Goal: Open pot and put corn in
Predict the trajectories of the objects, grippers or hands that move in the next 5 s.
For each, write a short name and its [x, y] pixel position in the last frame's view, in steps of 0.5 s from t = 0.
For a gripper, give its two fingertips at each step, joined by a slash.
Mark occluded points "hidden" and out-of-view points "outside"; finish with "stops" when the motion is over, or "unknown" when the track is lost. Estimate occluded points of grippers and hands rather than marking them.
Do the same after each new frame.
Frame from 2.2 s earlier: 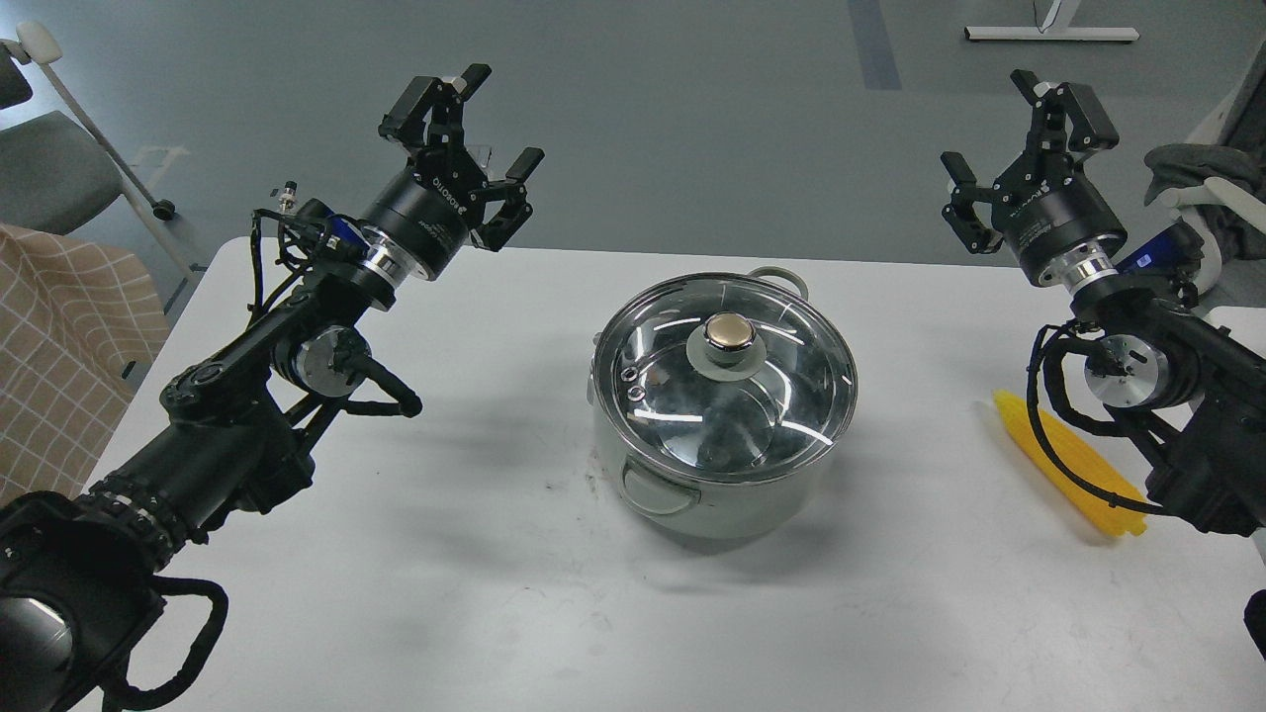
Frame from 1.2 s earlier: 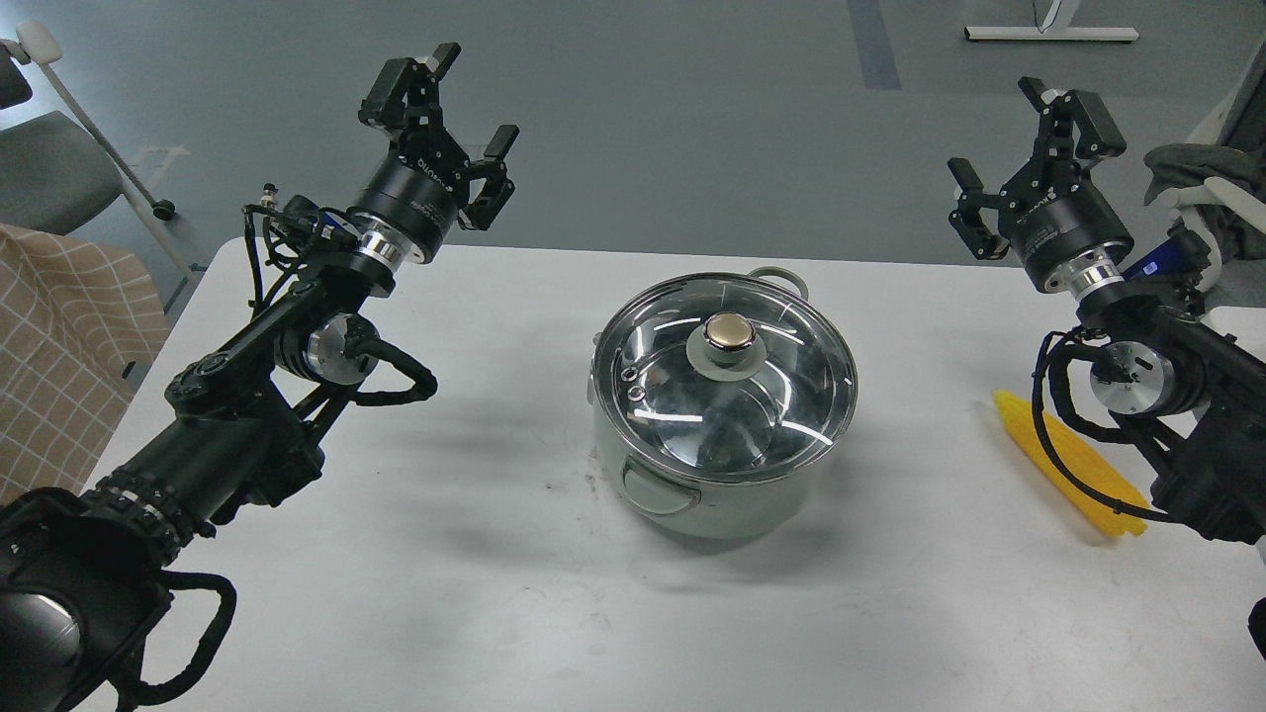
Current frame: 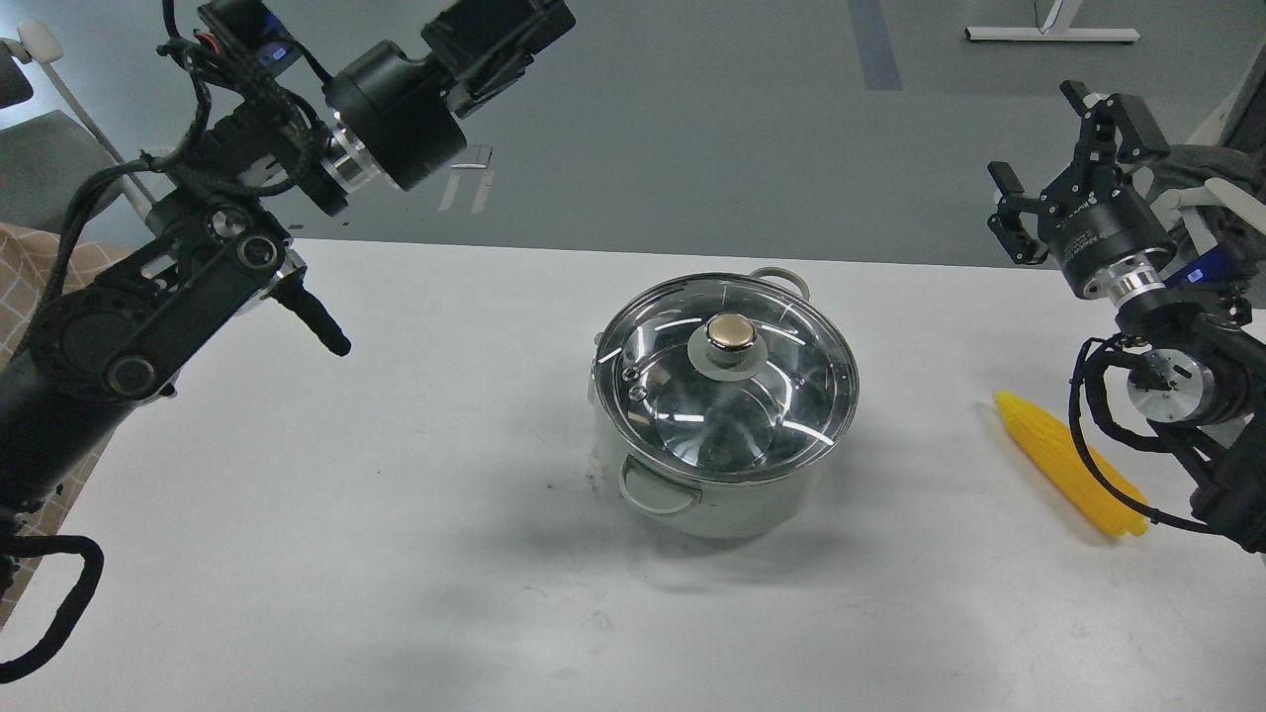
glass pot lid: [726, 374] [726, 374] [726, 374] [726, 374] [726, 374] [726, 370] [722, 309] [526, 288] [435, 368] [360, 433] [358, 437]
robot's left gripper: outside/[584, 23] [739, 272]/[691, 189] [778, 337]/[732, 268] [771, 365]/[727, 300] [758, 366]/[718, 312] [744, 335]/[738, 328] [709, 249]/[703, 241] [414, 256]/[407, 246] [370, 357]/[363, 350] [362, 405]/[353, 398] [364, 421]/[330, 400]
robot's right gripper: [1066, 93]/[997, 167] [1094, 111]/[1026, 184] [1100, 134]/[1033, 206] [1094, 140]/[1027, 211] [1097, 140]/[1030, 211] [1096, 141]/[1029, 212] [1099, 145]/[1032, 216] stops

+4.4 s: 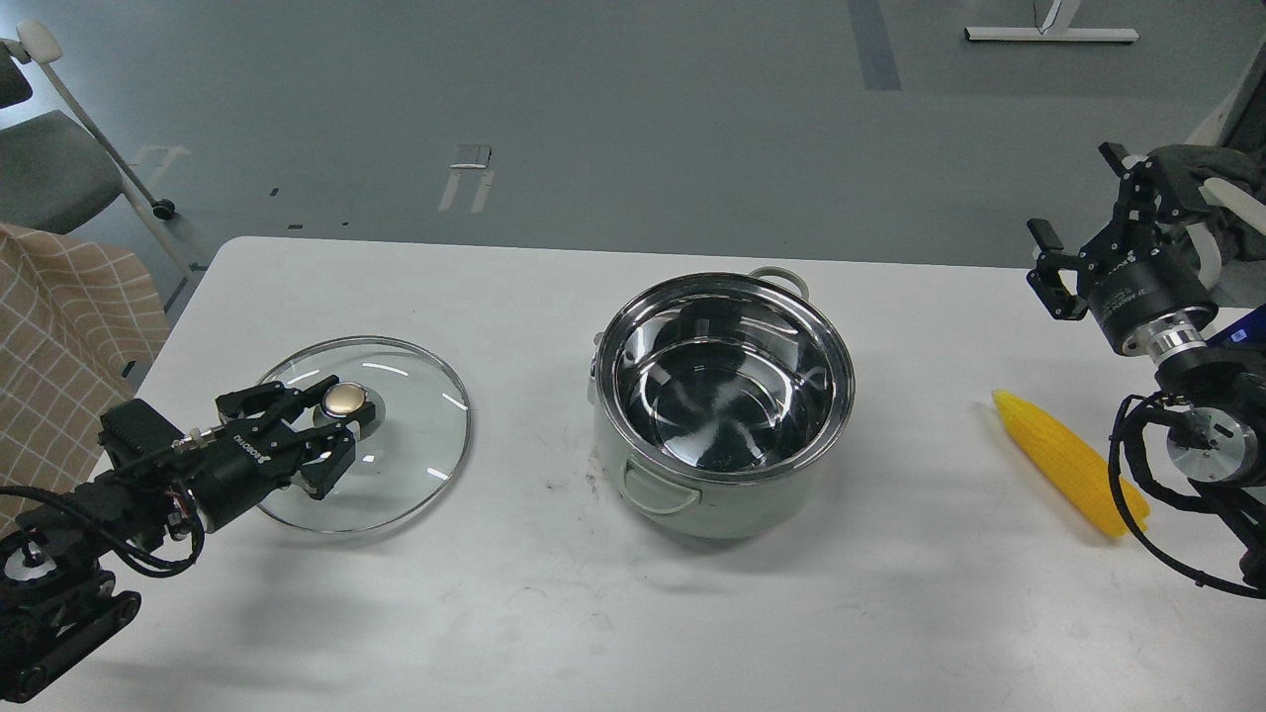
yellow corn cob: [1072, 465] [1072, 465] [1072, 465] [1072, 465] [1072, 465] [1072, 465] [1070, 429] [1067, 390] [969, 323] [772, 313] [745, 366]
robot's left gripper: [362, 401]/[354, 395] [362, 418]/[332, 400] [368, 431]/[309, 395] [336, 246]/[280, 244] outside/[338, 84] outside/[371, 76] outside/[372, 80] outside/[372, 79] outside/[377, 79] outside/[384, 81] outside/[392, 83]
robot's right gripper: [1101, 153]/[1033, 223] [1098, 154]/[1031, 224] [1096, 158]/[1029, 228] [1092, 138]/[1039, 213] [1108, 236]/[1149, 267] [1119, 434]/[1190, 408] [1069, 472]/[1100, 456] [1059, 437]/[1065, 433] [959, 202]/[967, 195] [750, 325]/[755, 313] [764, 395]/[770, 380]

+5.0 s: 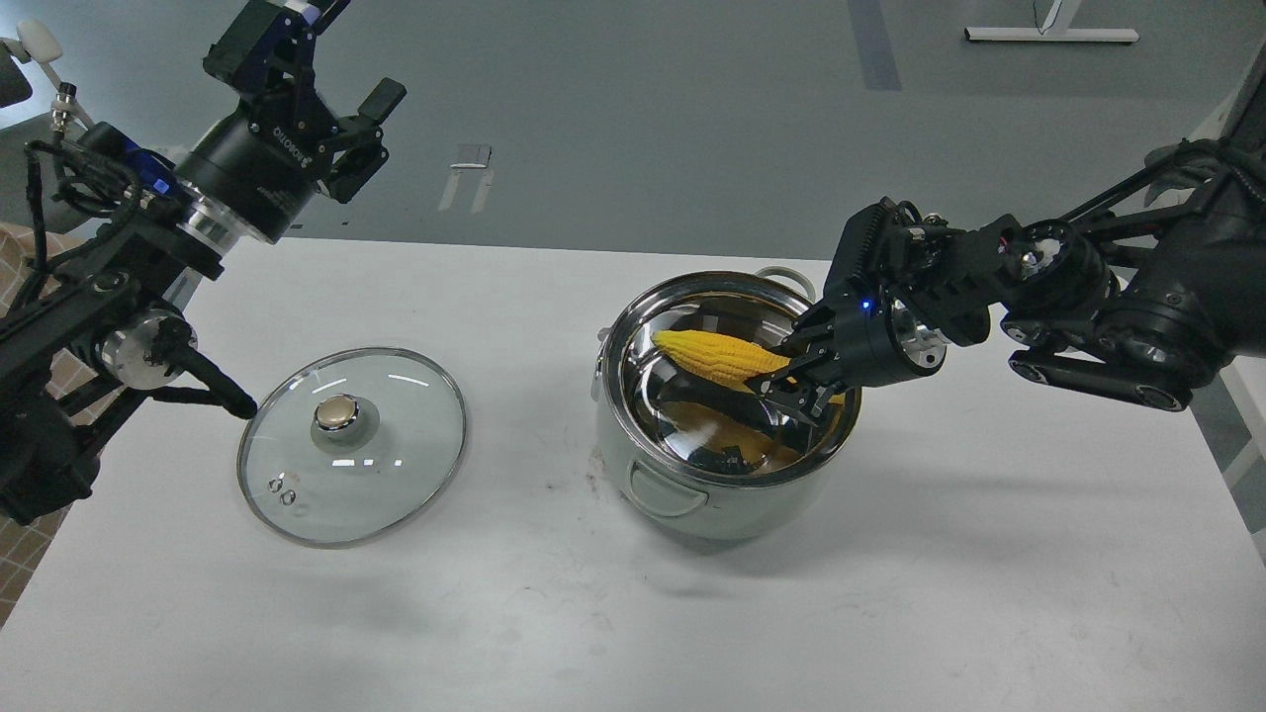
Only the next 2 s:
yellow corn cob: [746, 368] [724, 379] [721, 387] [723, 396] [724, 403]
robot's left gripper: outside/[392, 83] outside/[392, 83] outside/[391, 84] [347, 6]/[403, 92] [397, 55]/[448, 136]
robot's right gripper: [764, 396]/[770, 381] [739, 419]/[754, 377] [727, 410]/[759, 344] [796, 7]/[863, 9] outside/[954, 64]

